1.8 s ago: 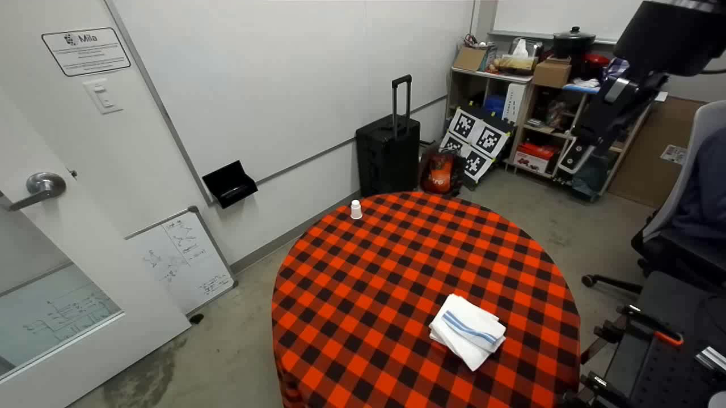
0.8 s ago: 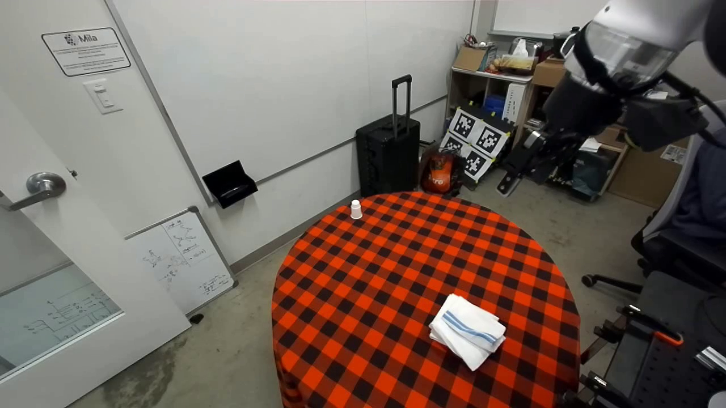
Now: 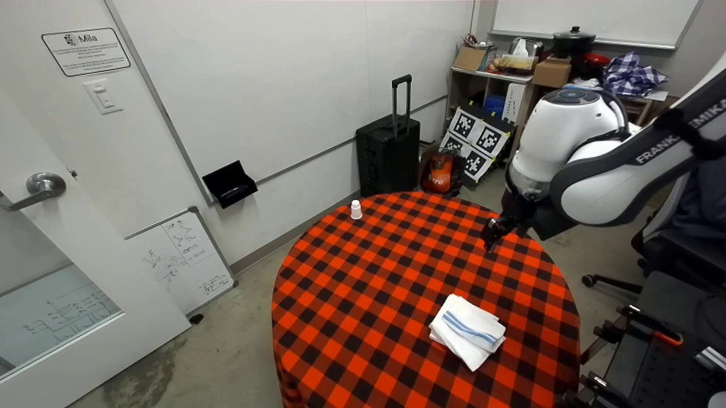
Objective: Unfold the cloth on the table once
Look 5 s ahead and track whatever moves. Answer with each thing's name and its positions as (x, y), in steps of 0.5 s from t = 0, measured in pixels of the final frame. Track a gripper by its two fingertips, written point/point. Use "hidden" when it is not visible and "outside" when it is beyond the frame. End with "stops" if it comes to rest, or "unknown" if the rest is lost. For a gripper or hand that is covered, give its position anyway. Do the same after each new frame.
gripper: (516, 235)/(487, 249) (499, 251)/(469, 258) (493, 272)/(463, 277) (487, 284)/(461, 292) (481, 288)/(458, 299) (474, 290)/(453, 302) (475, 291)/(455, 303) (472, 299)/(456, 309) (468, 311)/(463, 313) (461, 310)/(460, 310) (448, 286)/(447, 287)

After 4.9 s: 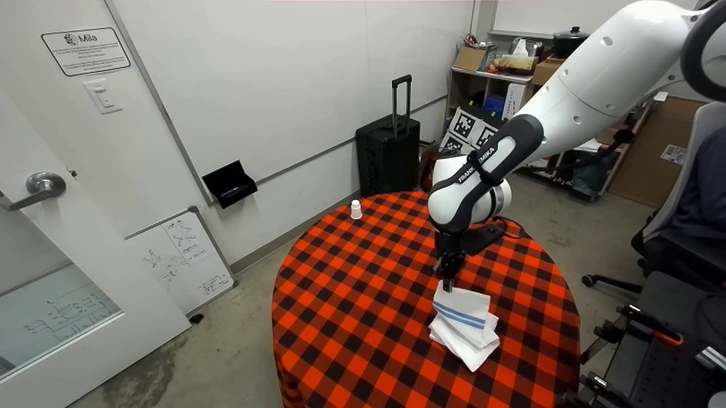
white cloth with blue stripes: (464, 325) (461, 296) (462, 259) (489, 187) (537, 108) (560, 103) (562, 102) (553, 102) (559, 122) (534, 150) (528, 163)
gripper: (449, 290)/(448, 291) (443, 250)/(442, 251) (458, 184)/(457, 184) (511, 84)/(509, 84) outside outside outside outside outside (566, 32)/(564, 31) (577, 48)/(575, 47)

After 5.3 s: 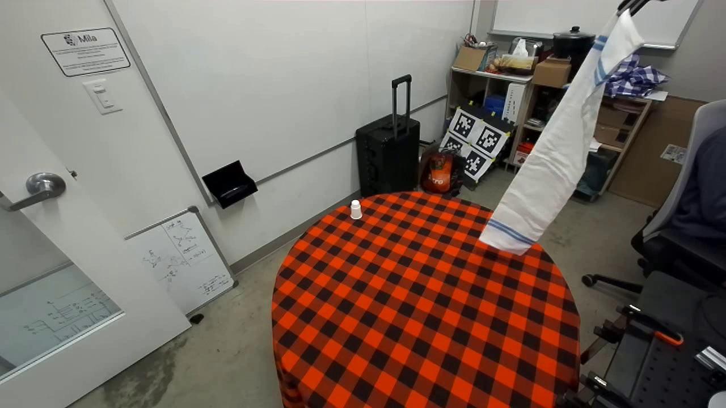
white cloth with blue stripes: (559, 145) (607, 132) (591, 145) (569, 161) (529, 201) (490, 241) (456, 275) (443, 290) (433, 300) (421, 308) (406, 317)
gripper: (621, 17)/(619, 16) outside (662, 4)/(660, 2) (611, 45)/(609, 44) (494, 121)/(492, 120) (441, 174)/(439, 173) (414, 196)/(412, 195) (381, 231)/(379, 231) (355, 265)/(353, 265) (335, 296)/(333, 296) (330, 295)/(306, 300)

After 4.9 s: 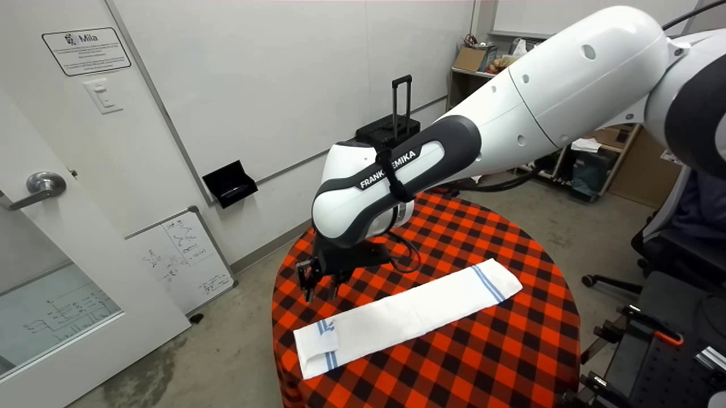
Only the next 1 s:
gripper: (330, 297)/(310, 301) (332, 280)/(297, 288) (374, 245)/(343, 259)

